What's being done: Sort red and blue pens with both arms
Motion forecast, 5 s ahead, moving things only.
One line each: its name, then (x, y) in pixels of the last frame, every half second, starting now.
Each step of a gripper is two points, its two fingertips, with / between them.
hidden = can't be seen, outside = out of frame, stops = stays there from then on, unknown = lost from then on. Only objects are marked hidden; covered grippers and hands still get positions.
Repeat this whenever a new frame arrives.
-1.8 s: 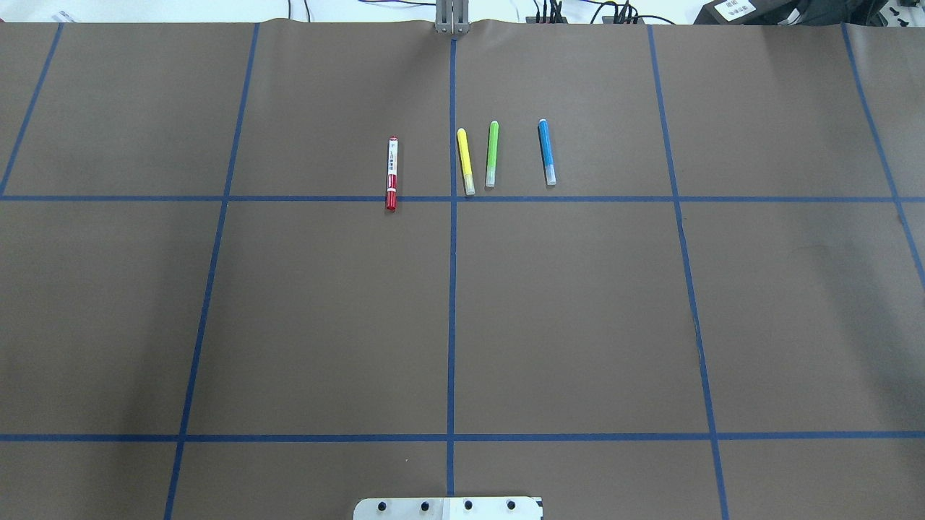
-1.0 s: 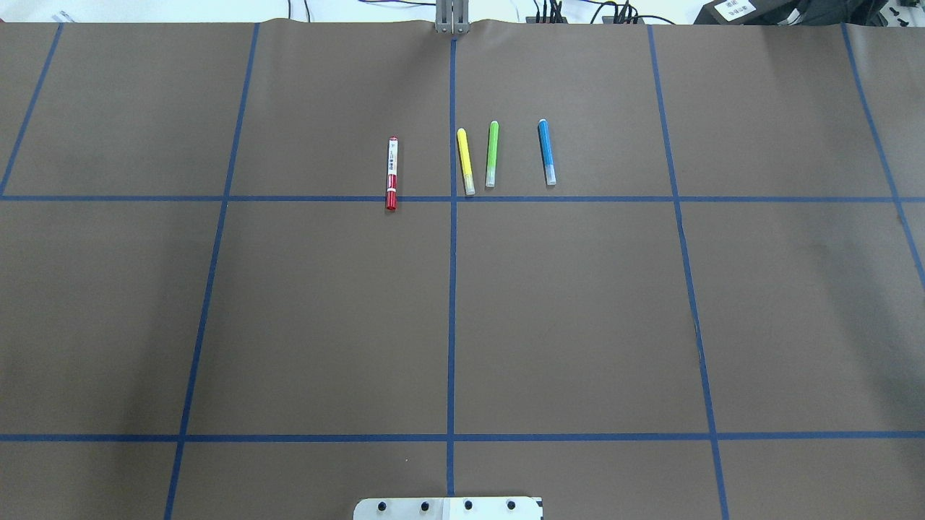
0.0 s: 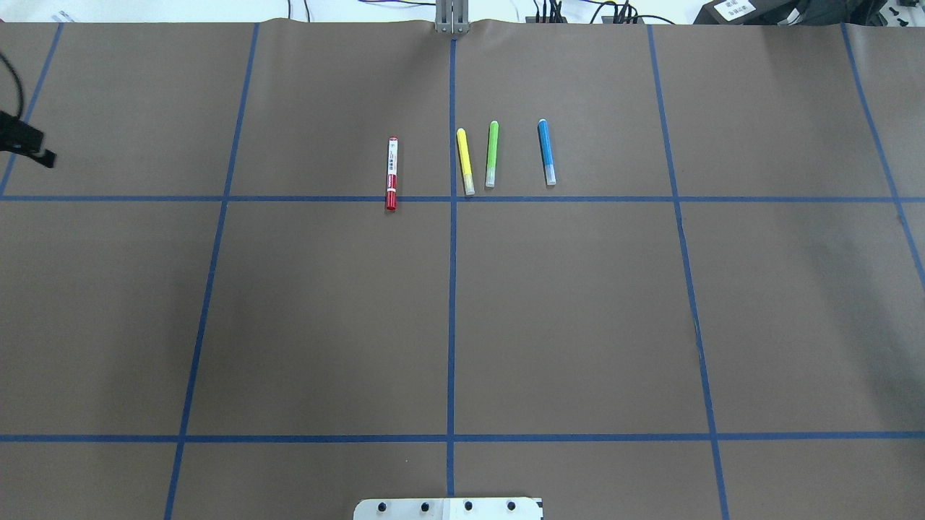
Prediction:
red and white marker pen: (392, 173) (392, 173) (392, 173) (392, 173) (392, 173) (392, 173) (392, 173) (392, 173) (392, 173) (384, 166) (371, 151)
robot's left gripper: outside/(52, 173) (190, 148)/(240, 150) (260, 129)/(310, 132) (332, 150)/(381, 154) (358, 174)/(402, 178) (364, 185)/(402, 189) (371, 192)/(402, 195) (381, 198)/(404, 199) (381, 198)/(402, 199) (389, 197)/(397, 197) (378, 178)/(387, 178)
robot's right gripper: outside outside (904, 150)/outside (842, 158)/(899, 152) (809, 154)/(867, 150) (801, 149)/(859, 145) (797, 147)/(855, 143) (797, 148)/(854, 143) (796, 148)/(854, 143) (795, 148)/(852, 144) (768, 132)/(826, 132)

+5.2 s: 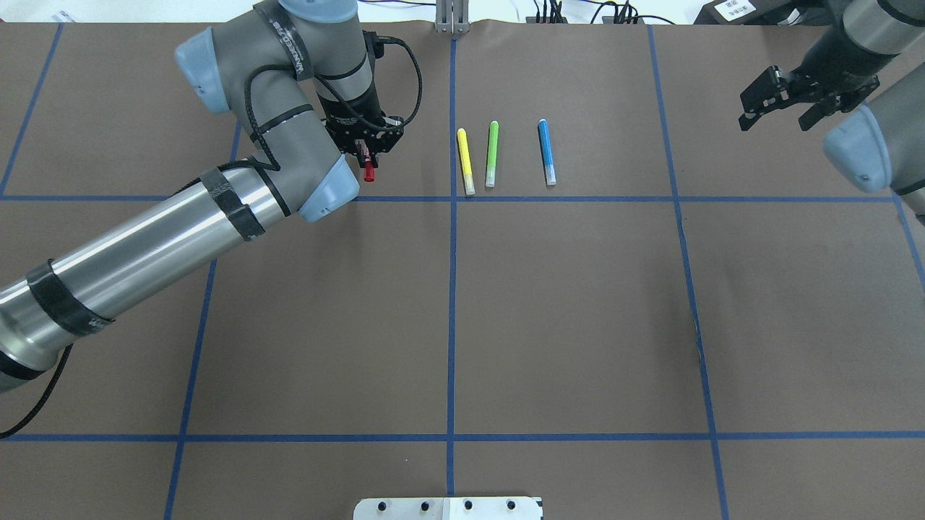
red and white marker pen: (366, 146) (269, 113) (178, 96) hidden hidden hidden hidden hidden hidden hidden hidden
blue pen: (546, 152) (546, 152) (546, 152) (546, 152) (546, 152) (546, 152) (546, 152) (546, 152) (551, 152) (556, 153) (562, 141)
robot's left gripper: (359, 168)/(369, 167) (270, 139)/(281, 138) (170, 121)/(182, 120) (57, 99)/(71, 100) (17, 93)/(31, 95) outside outside outside outside outside outside
robot's right gripper: (744, 125)/(801, 124) (668, 108)/(720, 110) (608, 108)/(658, 109) (561, 124)/(607, 126) (538, 145)/(580, 145) (534, 160)/(571, 159) (535, 171)/(568, 170) (541, 175)/(565, 173) (542, 176)/(561, 175) (546, 177)/(555, 177) (548, 166)/(557, 166)

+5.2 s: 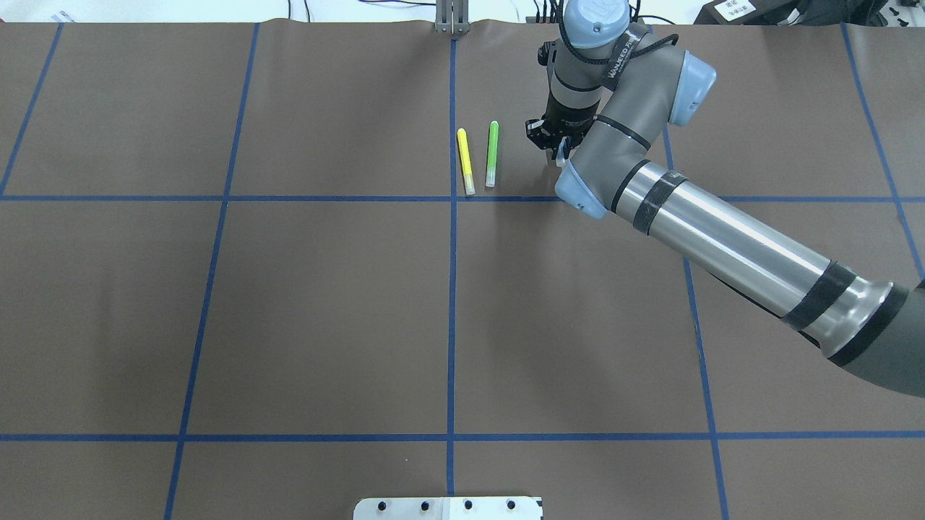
blue pen: (565, 134) (594, 100) (631, 83) (678, 75) (721, 76) hidden hidden hidden hidden hidden hidden
robot's right gripper: (554, 156)/(563, 155) (583, 125)/(592, 124) (635, 107)/(645, 104) (683, 91)/(693, 88) (733, 97)/(742, 93) (821, 81)/(831, 76) (914, 72)/outside outside outside outside outside

